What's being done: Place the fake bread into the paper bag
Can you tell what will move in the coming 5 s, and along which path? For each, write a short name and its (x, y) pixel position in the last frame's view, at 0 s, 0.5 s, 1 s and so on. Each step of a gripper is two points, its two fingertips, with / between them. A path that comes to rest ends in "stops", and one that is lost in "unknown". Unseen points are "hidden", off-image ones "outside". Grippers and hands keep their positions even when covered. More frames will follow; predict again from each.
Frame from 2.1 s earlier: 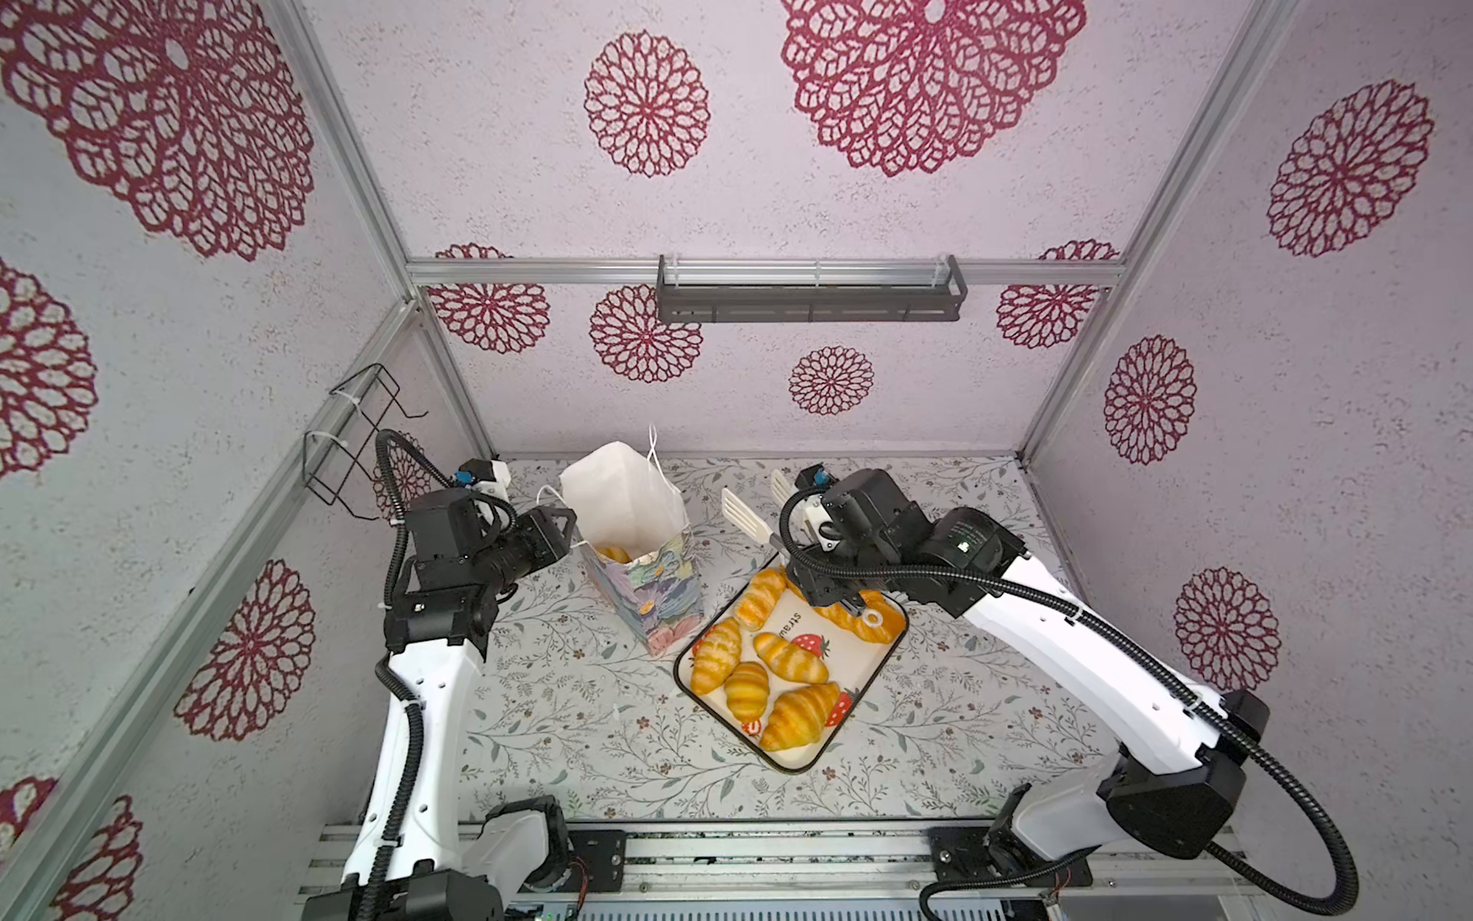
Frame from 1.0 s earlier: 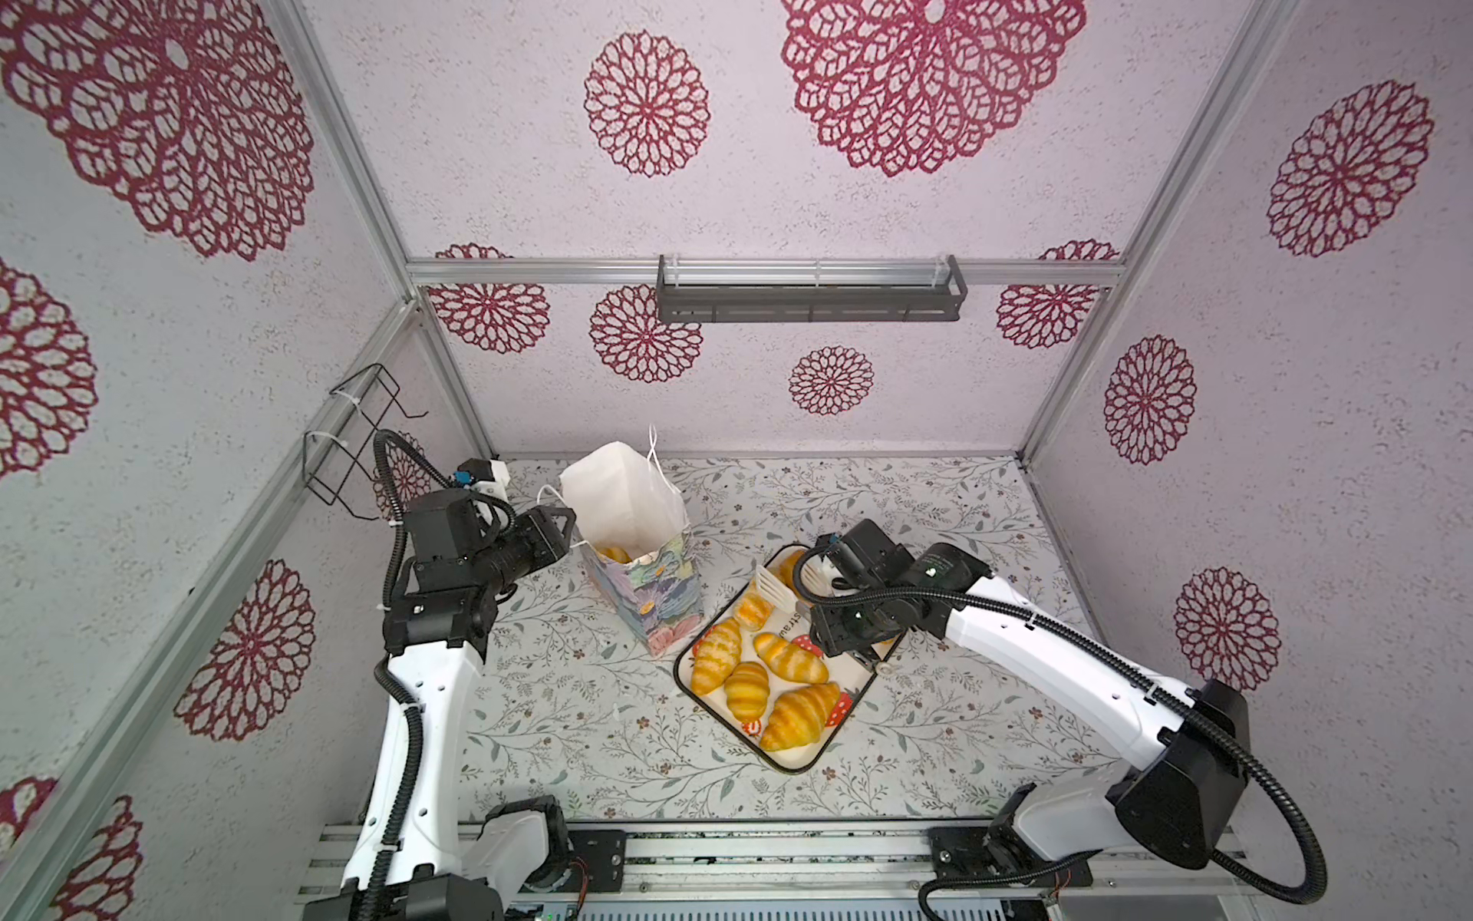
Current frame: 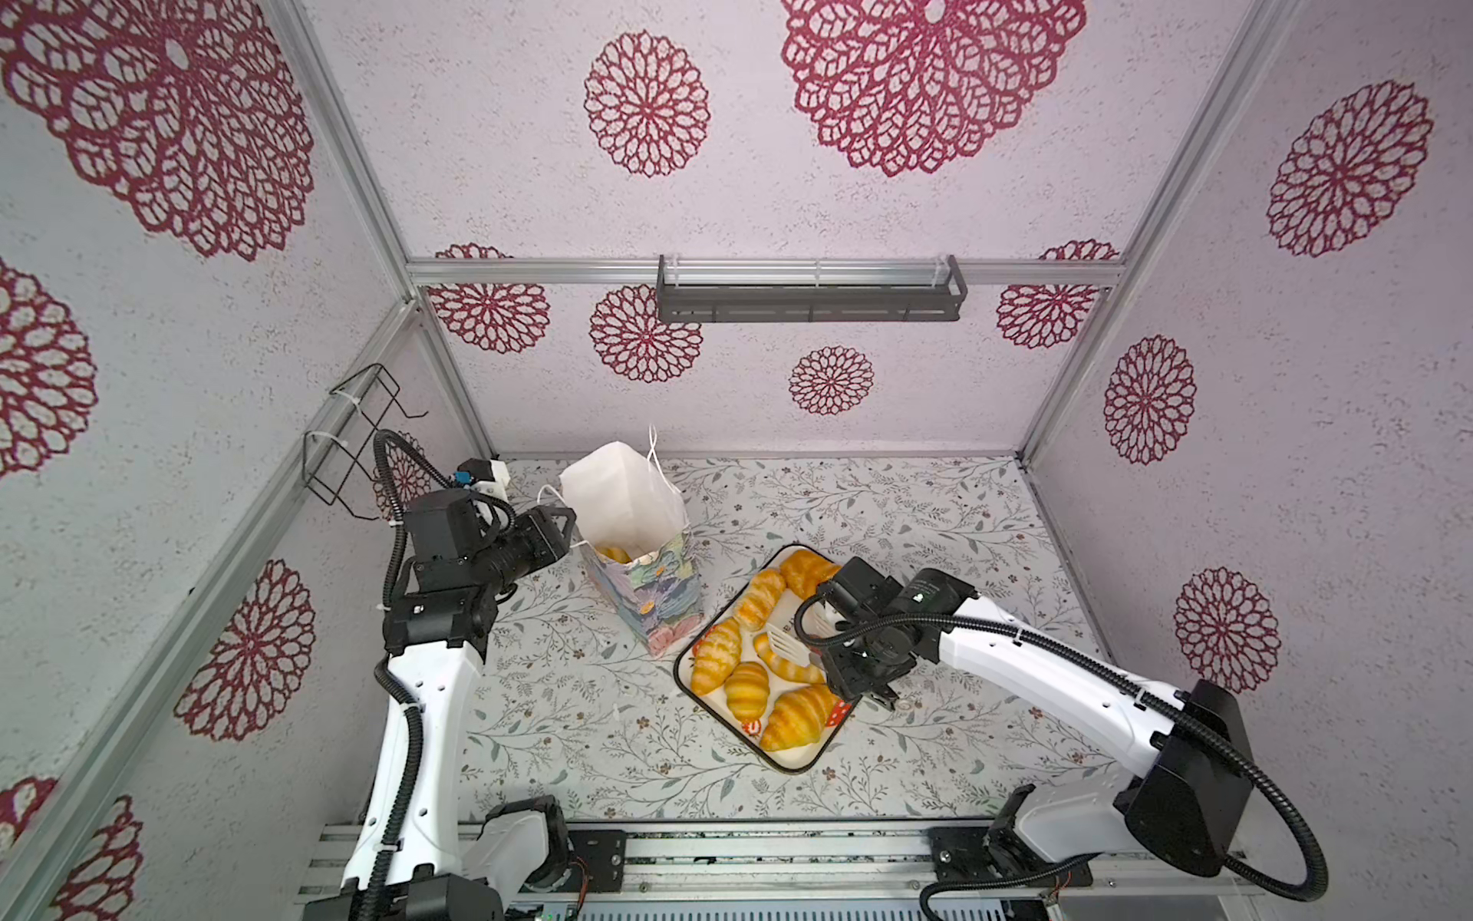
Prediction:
slender golden bread roll: (789, 659) (789, 659) (789, 658) (790, 654) (798, 639) (791, 598) (776, 555) (747, 515) (707, 479) (654, 460) (624, 457)
robot's right gripper: (831, 689)/(862, 675) (830, 703)/(860, 687) (826, 707)/(855, 690) (835, 700)/(853, 689) (847, 687)/(864, 677) (843, 655)/(860, 645) (832, 620)/(850, 611) (808, 590)/(825, 581) (773, 556)/(791, 547) (729, 539)/(746, 529) (698, 534)/(715, 523)

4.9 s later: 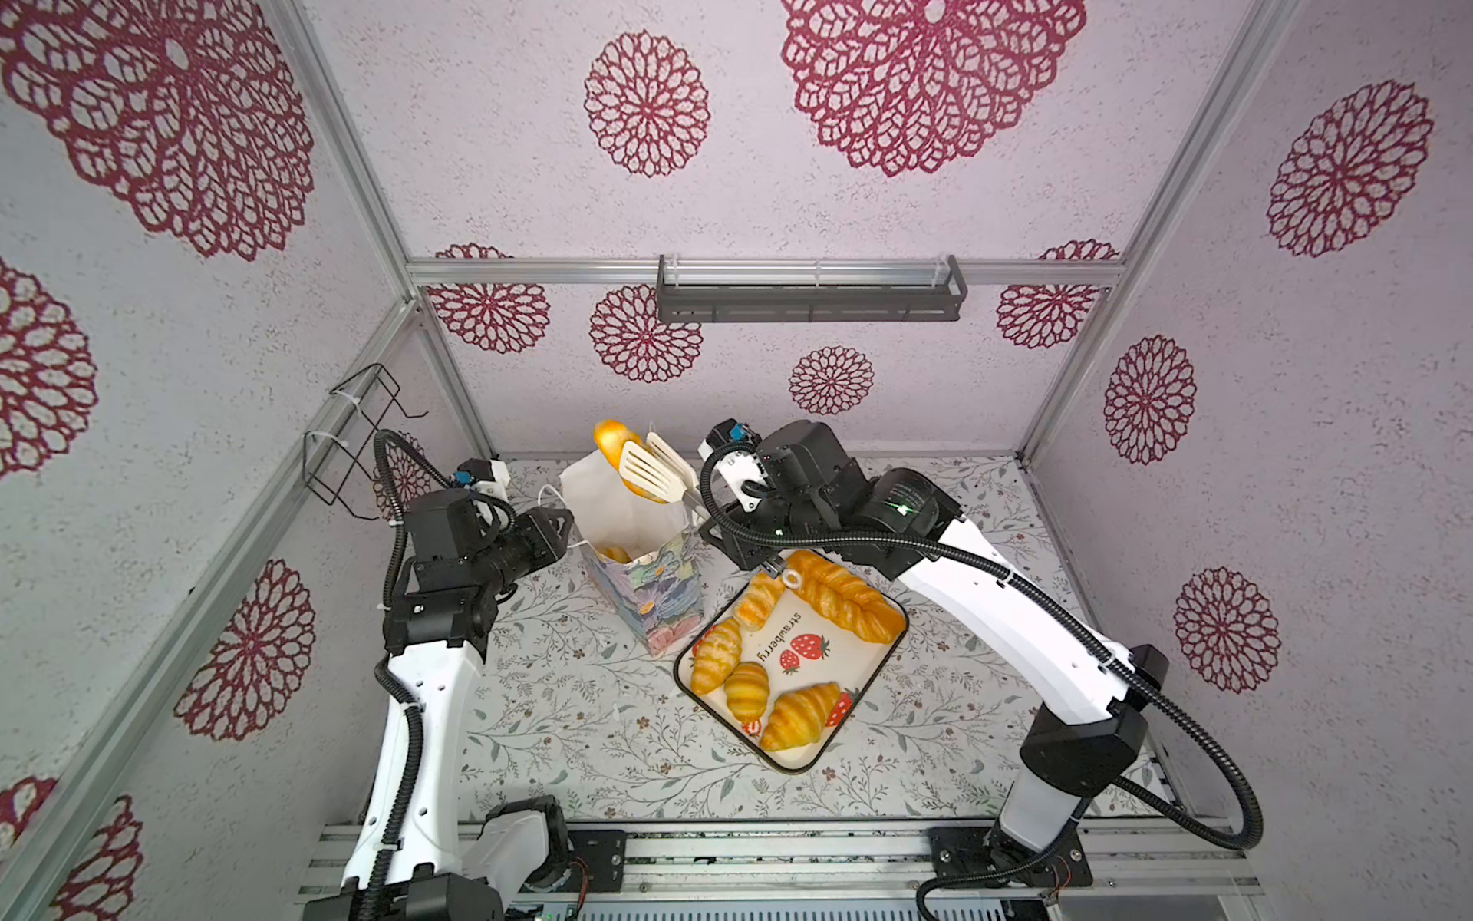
slender golden bread roll: (626, 456) (610, 463) (612, 474) (617, 488) (618, 491) hidden hidden hidden hidden hidden hidden
robot's right gripper: (701, 534)/(718, 523) (681, 537)/(698, 526) (679, 544)/(697, 533) (682, 555)/(700, 543) (680, 560)/(704, 544) (679, 559)/(706, 542) (700, 545)/(728, 527) (764, 555)/(794, 541) (809, 573)/(840, 568) (800, 611)/(829, 610) (790, 637)/(820, 640)

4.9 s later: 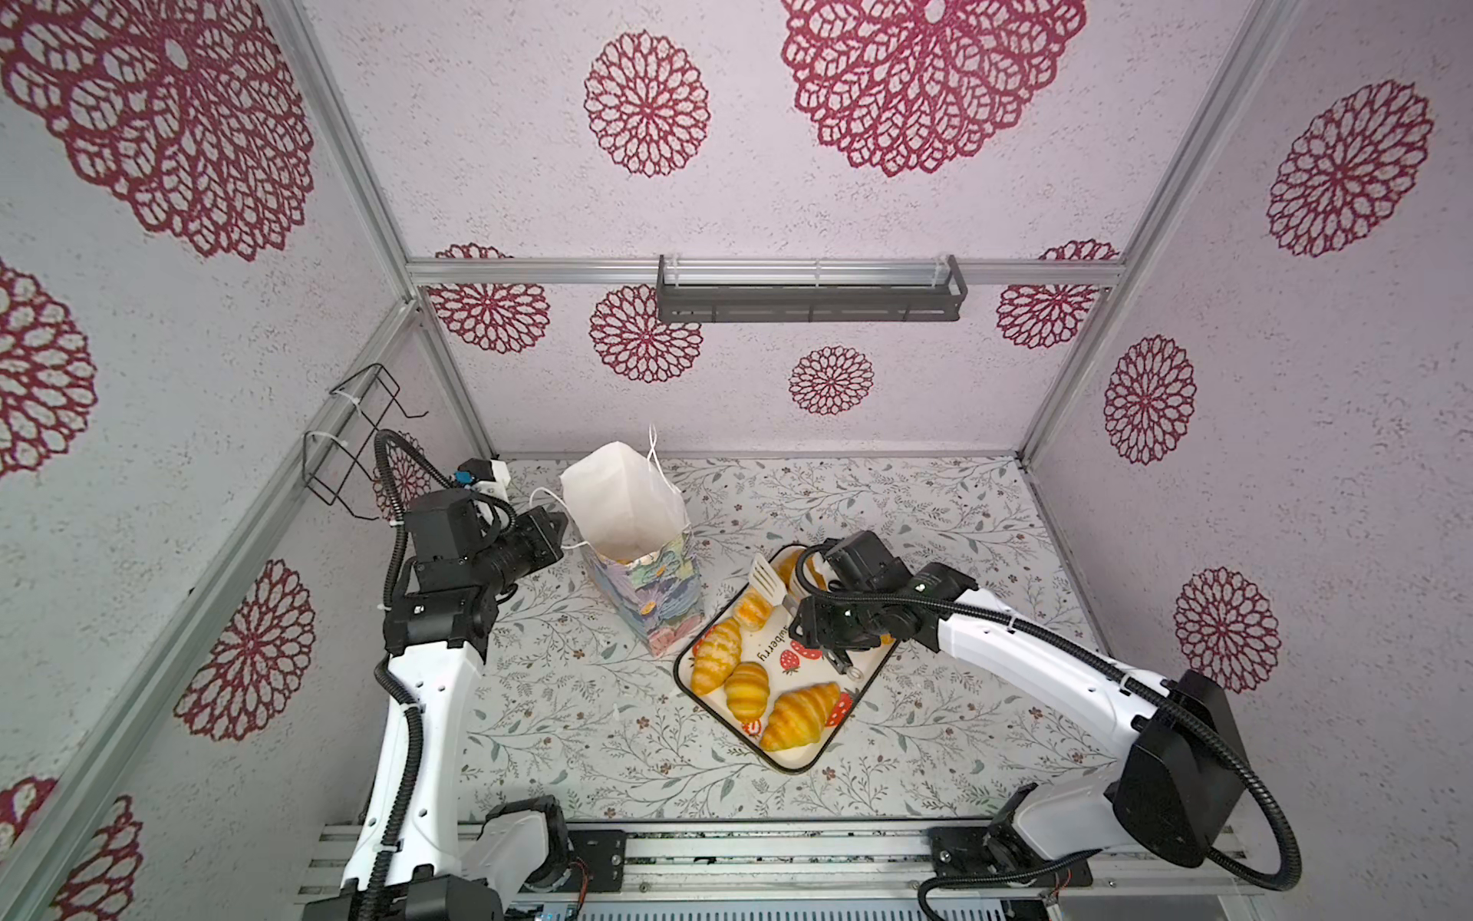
small twisted pastry: (759, 599) (759, 599) (759, 599) (763, 600) (768, 605) (778, 604) (777, 570) (757, 513) (714, 474) (677, 477) (642, 490)
robot's right gripper: (791, 632)/(820, 634) (781, 642)/(811, 647) (775, 635)/(805, 642) (770, 632)/(799, 638) (783, 640)/(801, 642) (806, 648)/(820, 650) (815, 624)/(828, 624) (806, 578)/(818, 578) (773, 536)/(785, 534) (713, 536)/(725, 530) (692, 548)/(705, 542)

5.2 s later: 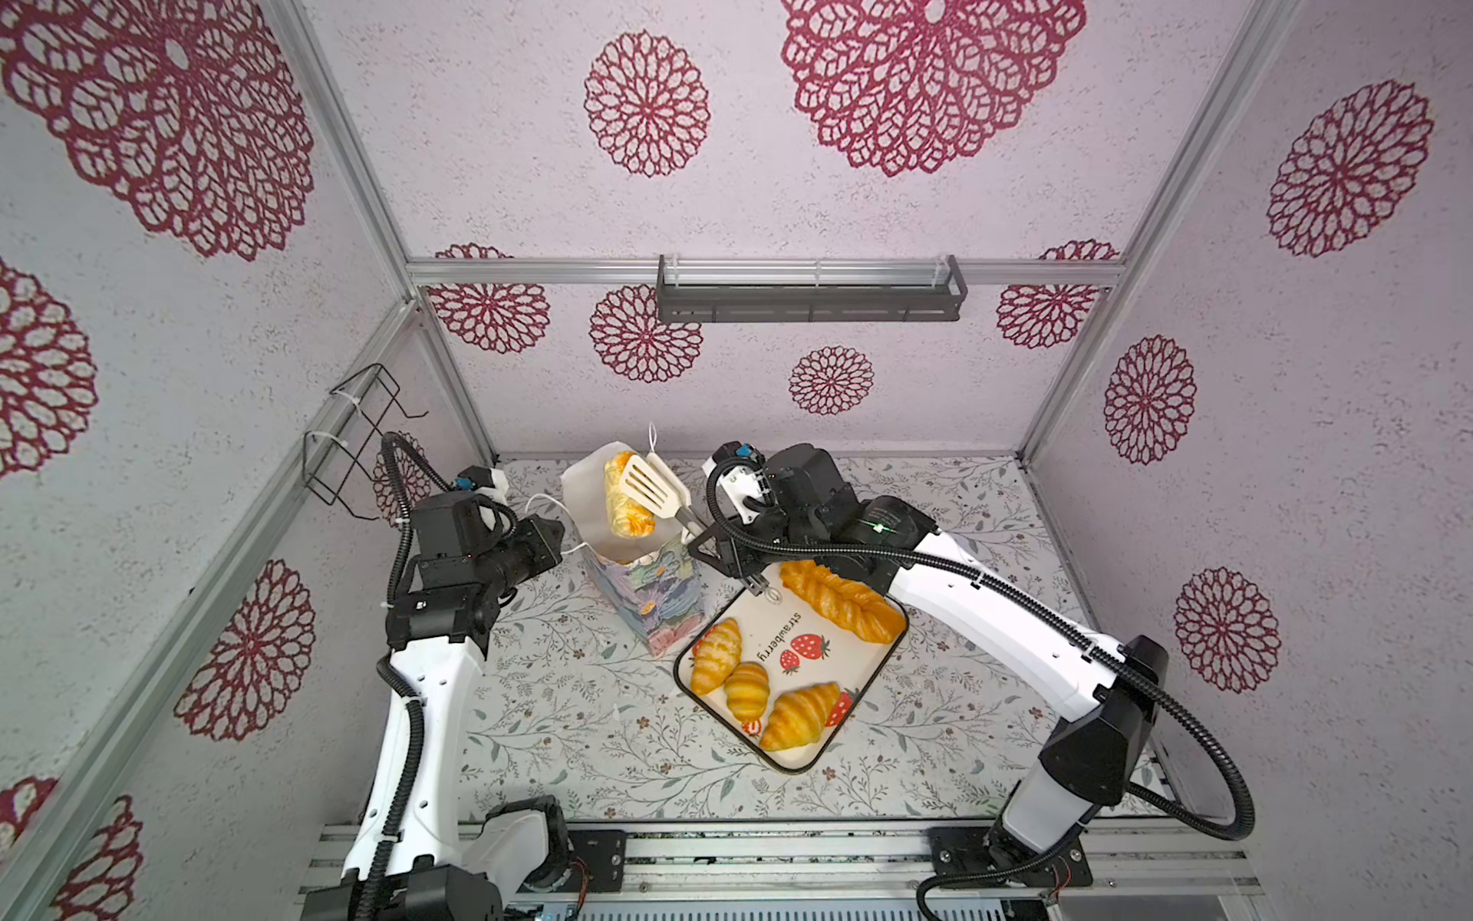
small twisted pastry: (628, 495) (632, 514) (637, 533) (640, 548) stops
robot's right gripper: (690, 549)/(704, 543) (682, 556)/(702, 547) (680, 558)/(702, 548) (718, 544)/(741, 532) (764, 598)/(790, 587) (796, 641)/(822, 629) (798, 679)/(824, 664) (795, 722)/(822, 702) (793, 731)/(821, 709) (787, 730)/(813, 710) (803, 720)/(824, 702)

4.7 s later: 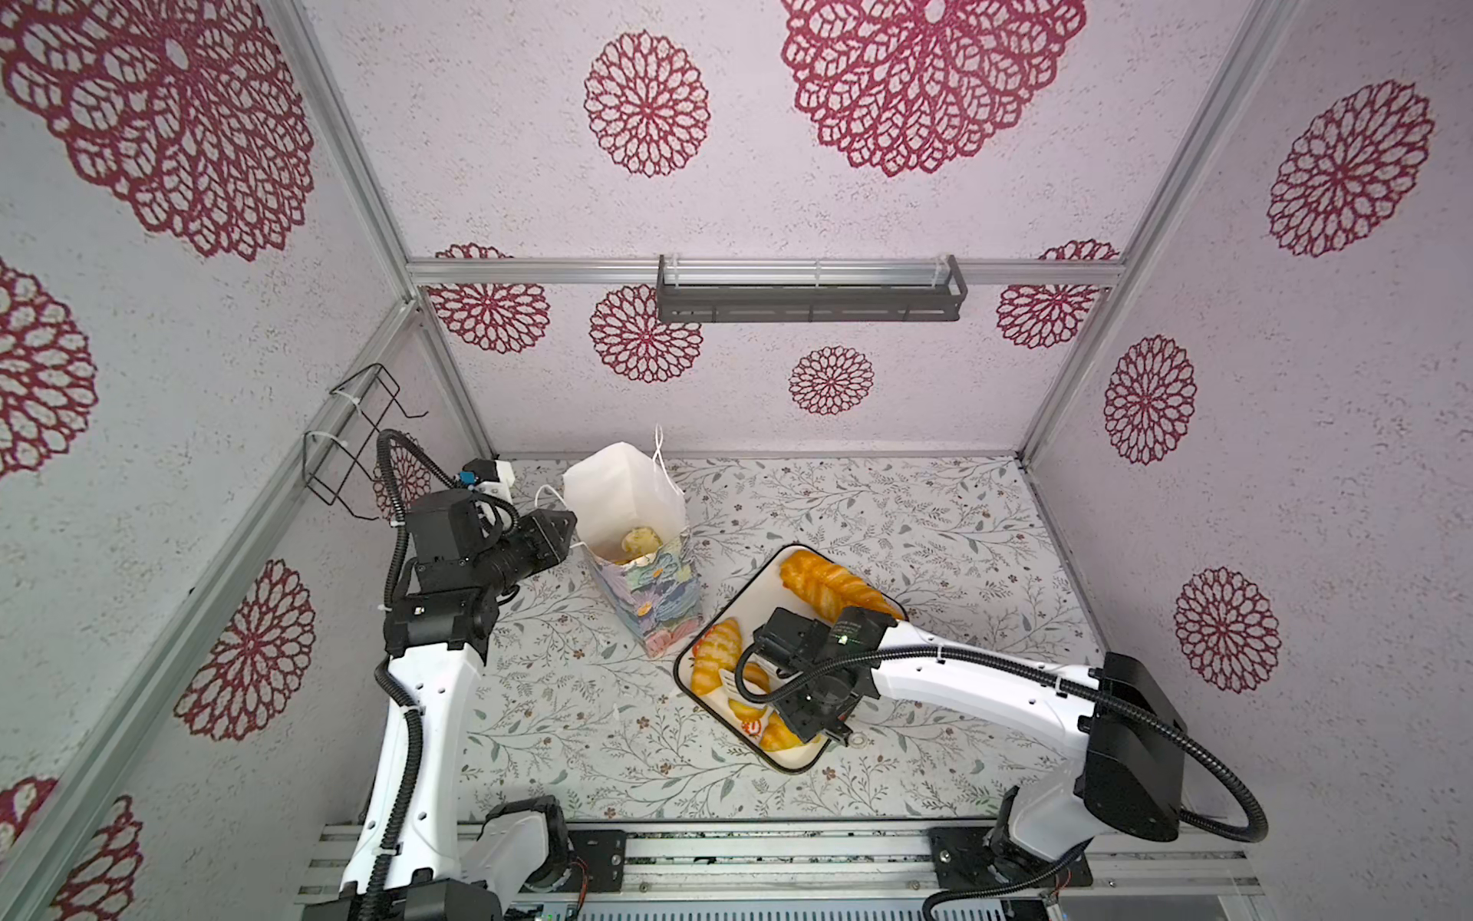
oval striped bun: (750, 691) (766, 670) (771, 606) (750, 541) (727, 515) (692, 504) (656, 505) hidden hidden hidden hidden
robot's right gripper: (791, 728)/(813, 710) (808, 706)/(830, 689) (811, 652)/(835, 639) (799, 599)/(823, 586) (780, 573)/(805, 559) (748, 558)/(772, 543) (713, 557)/(736, 541) (697, 561)/(722, 543) (689, 560)/(721, 539) (747, 572)/(780, 553) (784, 629)/(816, 615)

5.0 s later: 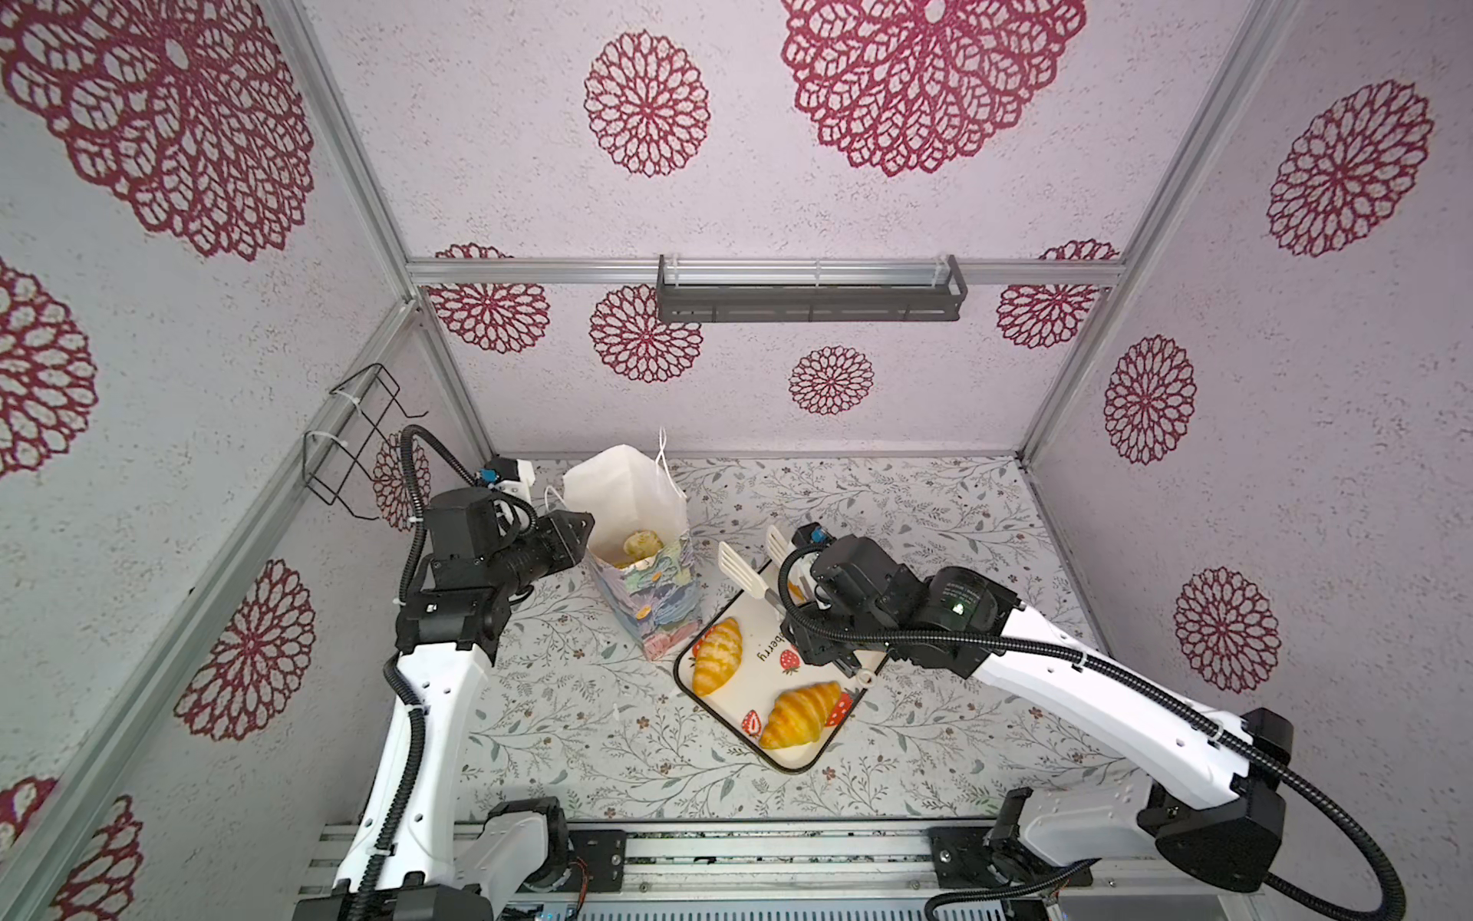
golden ridged croissant: (716, 656) (716, 656) (716, 656) (716, 656) (716, 656) (716, 656) (717, 656) (727, 649) (741, 627) (738, 585) (736, 543)
robot's right gripper: (784, 629)/(816, 615) (783, 652)/(814, 641) (775, 671)/(806, 660) (764, 684)/(797, 674) (758, 698)/(791, 691) (747, 704)/(780, 697) (739, 701)/(771, 693) (752, 697)/(773, 691) (782, 674)/(801, 669) (793, 638)/(811, 633) (790, 601)/(808, 594)

